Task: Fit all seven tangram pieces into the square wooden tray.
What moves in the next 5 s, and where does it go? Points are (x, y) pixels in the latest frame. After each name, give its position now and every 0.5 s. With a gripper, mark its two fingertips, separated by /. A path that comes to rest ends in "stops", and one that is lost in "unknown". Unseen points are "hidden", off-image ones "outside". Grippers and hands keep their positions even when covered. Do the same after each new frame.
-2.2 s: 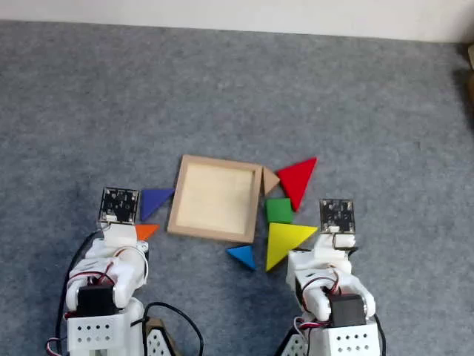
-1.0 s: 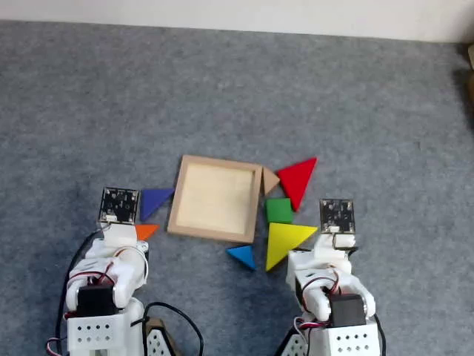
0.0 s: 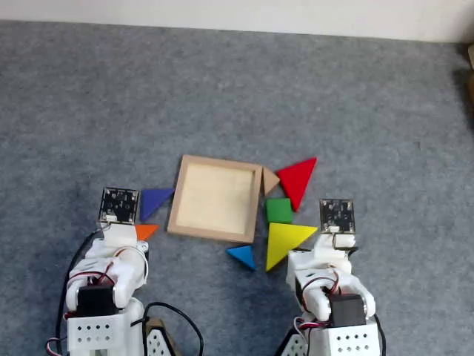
right gripper: (310, 263)/(318, 263) (320, 260)/(329, 261) (330, 257)/(339, 259) (341, 254)/(350, 257) (351, 243)/(360, 245) (331, 228)/(343, 228) (294, 229)/(315, 229) (276, 230)/(305, 234) (271, 233)/(304, 243) (271, 229)/(304, 242) (273, 225)/(304, 242)

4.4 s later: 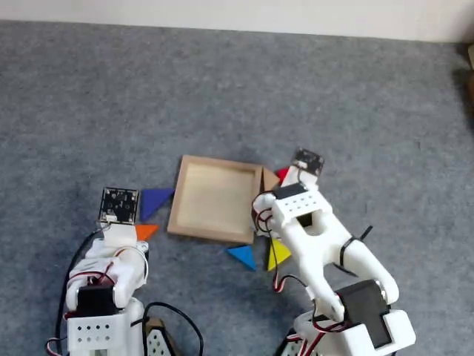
right gripper: (271, 230)/(304, 243) (273, 226)/(304, 242) (275, 222)/(304, 242) (277, 218)/(304, 241) (278, 224)/(307, 239) (279, 230)/(310, 236) (278, 235)/(311, 237) (274, 238)/(308, 240) stops

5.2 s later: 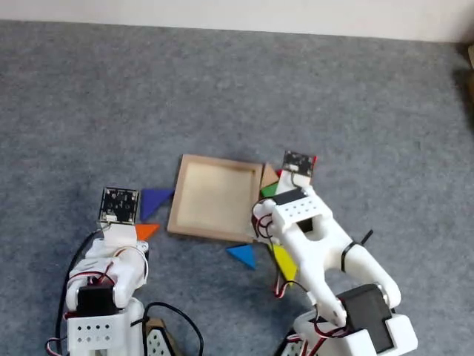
yellow large triangle: (290, 248) (290, 249) (289, 250) (289, 250) (289, 254) (290, 259) (289, 263) stops
right gripper: (272, 238)/(305, 245) (272, 239)/(304, 245) (271, 242)/(302, 246) (271, 243)/(300, 246) (273, 246)/(301, 248) (275, 249)/(303, 250) (275, 262)/(302, 259) (274, 272)/(301, 267) (272, 276)/(298, 267) stops

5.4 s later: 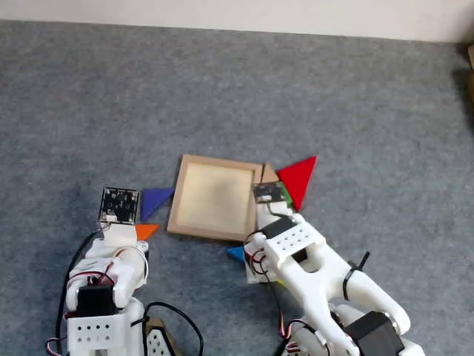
right gripper: (268, 274)/(298, 267) (267, 272)/(300, 269) (267, 271)/(300, 269) (267, 270)/(300, 270) (270, 271)/(298, 269) (268, 267)/(299, 266) (267, 254)/(300, 256) (266, 243)/(300, 247) (266, 244)/(299, 252) (267, 244)/(298, 254) (267, 248)/(296, 256)

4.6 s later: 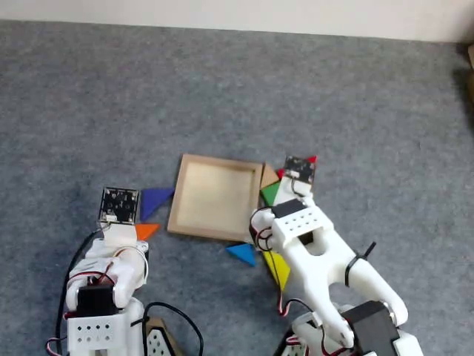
yellow large triangle: (284, 256) (284, 258) (283, 259) (283, 260) (285, 259) (286, 255) (284, 238) (267, 217) (241, 198) stops
right gripper: (267, 245)/(298, 254) (267, 248)/(296, 256) (265, 252)/(294, 258) (264, 254)/(293, 258) (267, 253)/(294, 257) (270, 250)/(297, 252) (269, 233)/(296, 235) (252, 213)/(279, 213) (226, 194)/(252, 193) (223, 192)/(249, 191) (223, 193)/(250, 192)

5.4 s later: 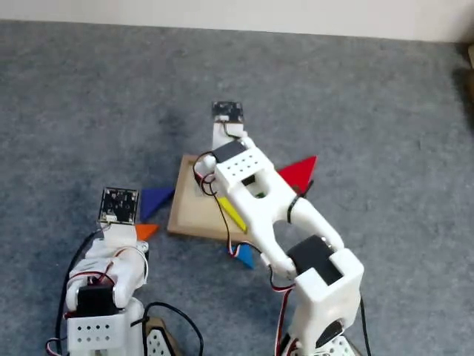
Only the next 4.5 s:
right gripper: (221, 193)/(252, 192) (225, 190)/(259, 185) (235, 187)/(270, 183) (255, 179)/(290, 179) (276, 172)/(310, 174) (282, 168)/(315, 173) (278, 170)/(312, 174) (277, 170)/(309, 174) stops

